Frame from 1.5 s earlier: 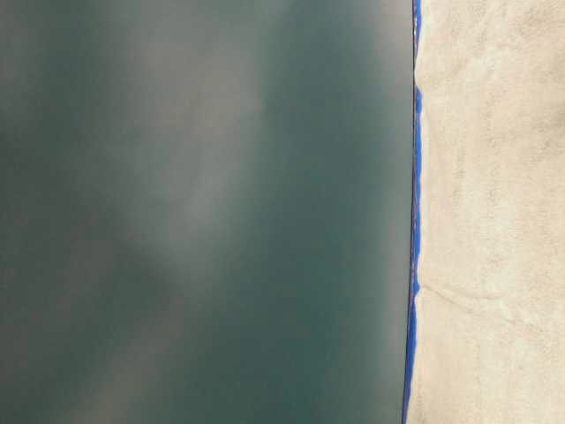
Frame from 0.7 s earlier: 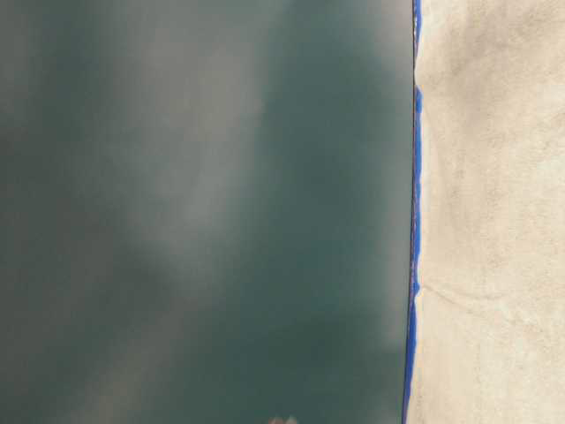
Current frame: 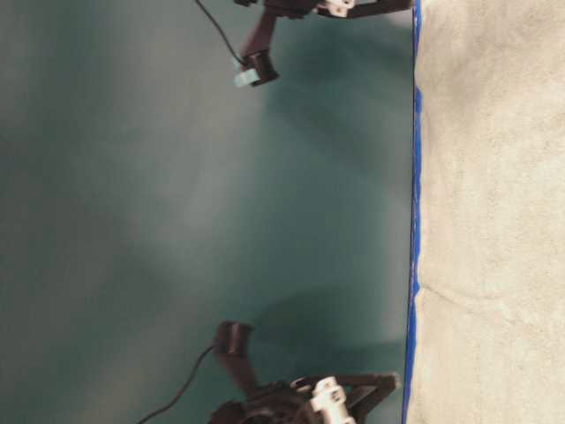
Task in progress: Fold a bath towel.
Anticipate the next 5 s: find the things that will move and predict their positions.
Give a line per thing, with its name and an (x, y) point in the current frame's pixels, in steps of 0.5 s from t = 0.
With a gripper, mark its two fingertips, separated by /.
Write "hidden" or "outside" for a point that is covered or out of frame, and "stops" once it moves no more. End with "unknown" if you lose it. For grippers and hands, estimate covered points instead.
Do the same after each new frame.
pale bath towel: (493, 214) (489, 213) (486, 211) (482, 210) (480, 209) (513, 210) (540, 212) (554, 231) (559, 226) stops
left gripper: (398, 380)/(396, 383) (396, 375)/(395, 379) (395, 370)/(394, 374) (393, 366)/(393, 369) (419, 403)/(419, 408) outside outside outside outside outside outside
right gripper: (413, 4)/(413, 1) (401, 4)/(401, 1) (389, 3)/(389, 0) (377, 3)/(377, 0) outside outside outside outside outside outside outside

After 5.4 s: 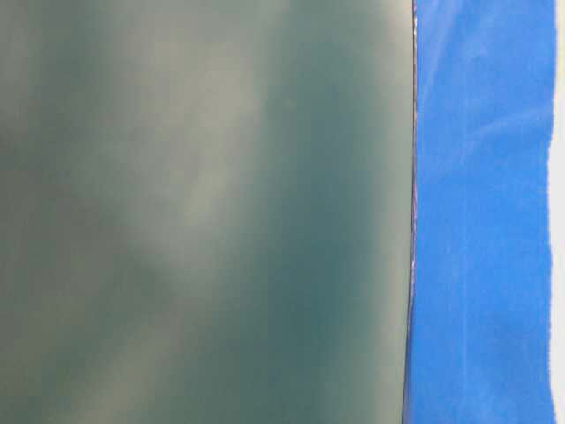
pale bath towel: (559, 226) (559, 226) (558, 238) (485, 217) (413, 210) (351, 236) (301, 236) (348, 208) (463, 196) (493, 184) (500, 182)
right gripper: outside outside outside outside outside outside (177, 26)/(175, 21) outside (329, 71)/(326, 65) (365, 121)/(364, 115) outside

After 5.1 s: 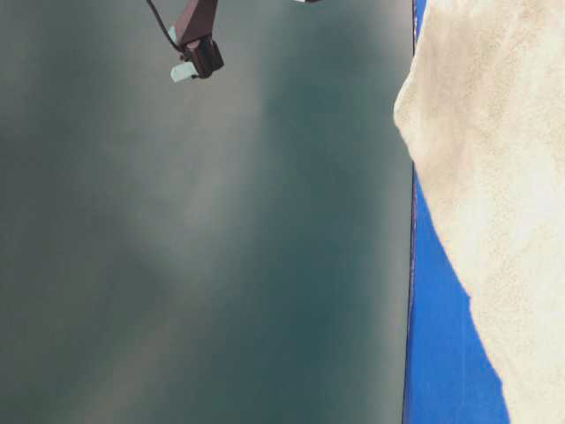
pale bath towel: (501, 181) (501, 181) (501, 181) (497, 174) (495, 179) (504, 233) (510, 263) (510, 259) stops
right gripper: outside outside outside outside (413, 26)/(411, 21) (508, 137)/(506, 123) (543, 191)/(543, 173) (492, 161)/(494, 148) (453, 129)/(457, 119) (434, 95)/(439, 84) (427, 54)/(434, 42)

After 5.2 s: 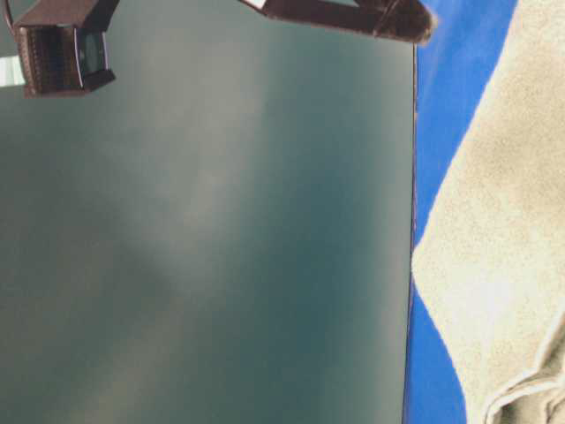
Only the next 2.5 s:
pale bath towel: (510, 256) (496, 261) (479, 260) (491, 243) stops
left gripper: outside outside (406, 145)/(416, 168) (459, 83)/(481, 101) outside outside

